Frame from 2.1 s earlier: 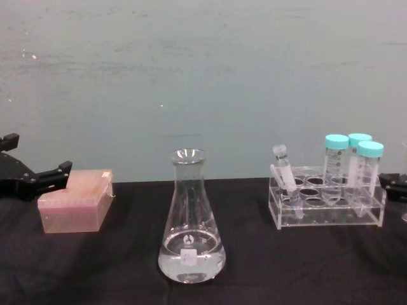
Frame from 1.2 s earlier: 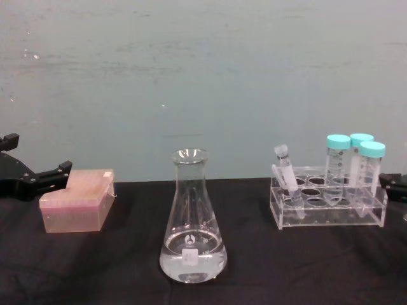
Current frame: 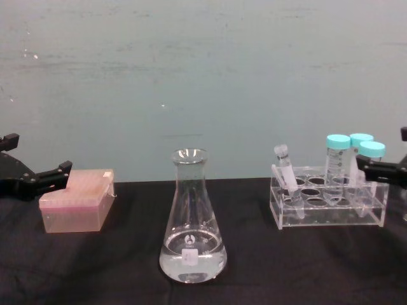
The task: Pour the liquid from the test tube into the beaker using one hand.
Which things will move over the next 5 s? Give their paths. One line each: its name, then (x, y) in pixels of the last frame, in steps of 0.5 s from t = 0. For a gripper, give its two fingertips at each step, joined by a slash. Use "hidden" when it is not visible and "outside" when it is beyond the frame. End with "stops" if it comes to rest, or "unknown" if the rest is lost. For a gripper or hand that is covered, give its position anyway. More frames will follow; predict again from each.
right gripper: (359, 161)/(403, 133) (327, 151)/(368, 123) (308, 153)/(344, 127) (291, 156)/(324, 131) (278, 161)/(309, 136) (268, 163)/(297, 139) (264, 167)/(293, 143) (268, 172)/(296, 148) (267, 172)/(295, 149) (269, 171)/(293, 150) (272, 168)/(291, 153)

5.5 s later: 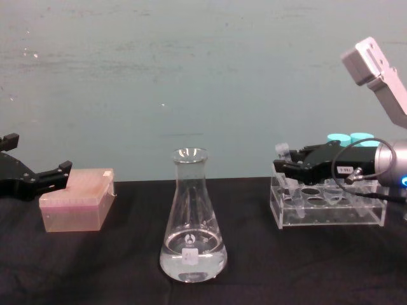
clear plastic test tube: (292, 180) (292, 180) (292, 177) (290, 160) (288, 143) (283, 130) (273, 123) (248, 119) (233, 117) (224, 120) (221, 121)
right gripper: (275, 165)/(288, 156) (276, 165)/(288, 156) (277, 161)/(287, 154) (275, 144)/(286, 136) (274, 126)/(284, 119) (268, 114)/(279, 106) (258, 109)/(268, 100) (230, 109)/(240, 97) (213, 110)/(223, 95) (202, 117)/(212, 99) (196, 120)/(204, 101)

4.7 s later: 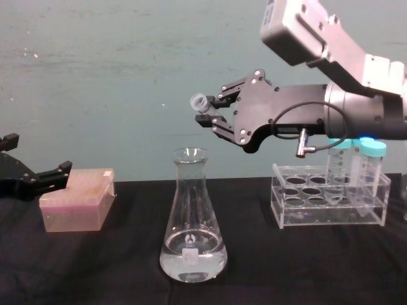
clear plastic test tube: (220, 121) (223, 119) (228, 118) (228, 117) (227, 117) (226, 120) (225, 121) (224, 119) (223, 117) (224, 115) (224, 111)
right gripper: (197, 119)/(207, 101) (198, 119)/(204, 99) (202, 122)/(205, 102) (202, 124)/(203, 104) (202, 127)/(201, 107) (202, 131)/(199, 112) (201, 134)/(198, 114) (201, 133)/(196, 113) (201, 132)/(195, 112) (202, 131)/(195, 111) (202, 127)/(196, 107)

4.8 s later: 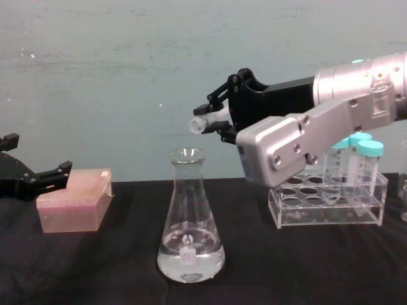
clear plastic test tube: (223, 114) (226, 105) (258, 91) (281, 94) (289, 122) (289, 144) (289, 155) (291, 162) (291, 165) (291, 179) (291, 182)
right gripper: (202, 132)/(195, 112) (203, 120)/(198, 100) (239, 87)/(244, 74) (265, 78)/(276, 70) (275, 105)/(286, 99) (276, 126)/(286, 120) (275, 137)/(285, 131) (276, 144)/(286, 138) (276, 145)/(287, 138) (271, 148)/(288, 137) (267, 151)/(293, 135)

